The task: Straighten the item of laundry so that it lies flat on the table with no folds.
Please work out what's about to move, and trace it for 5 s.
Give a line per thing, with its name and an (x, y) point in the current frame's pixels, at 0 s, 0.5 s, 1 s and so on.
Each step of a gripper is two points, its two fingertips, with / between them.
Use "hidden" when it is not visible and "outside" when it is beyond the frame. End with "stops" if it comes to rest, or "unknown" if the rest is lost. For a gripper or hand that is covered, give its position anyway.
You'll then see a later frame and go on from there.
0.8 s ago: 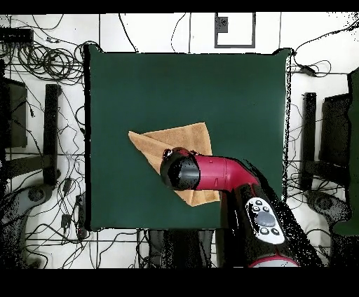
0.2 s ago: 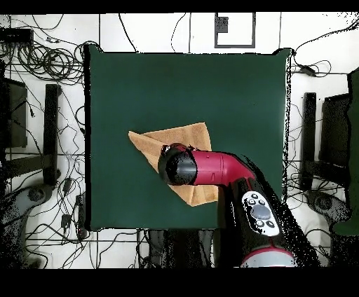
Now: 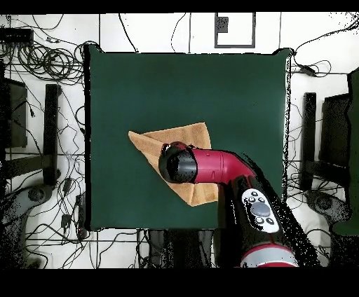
gripper: (175, 145)/(186, 146) (174, 140)/(185, 141) (167, 140)/(177, 141) (155, 134)/(165, 135) (149, 139)/(159, 139) (152, 137)/(162, 137) (163, 135)/(174, 135) (173, 140)/(183, 139) (175, 151)/(186, 151) (180, 160)/(191, 160) (189, 159)/(200, 160)

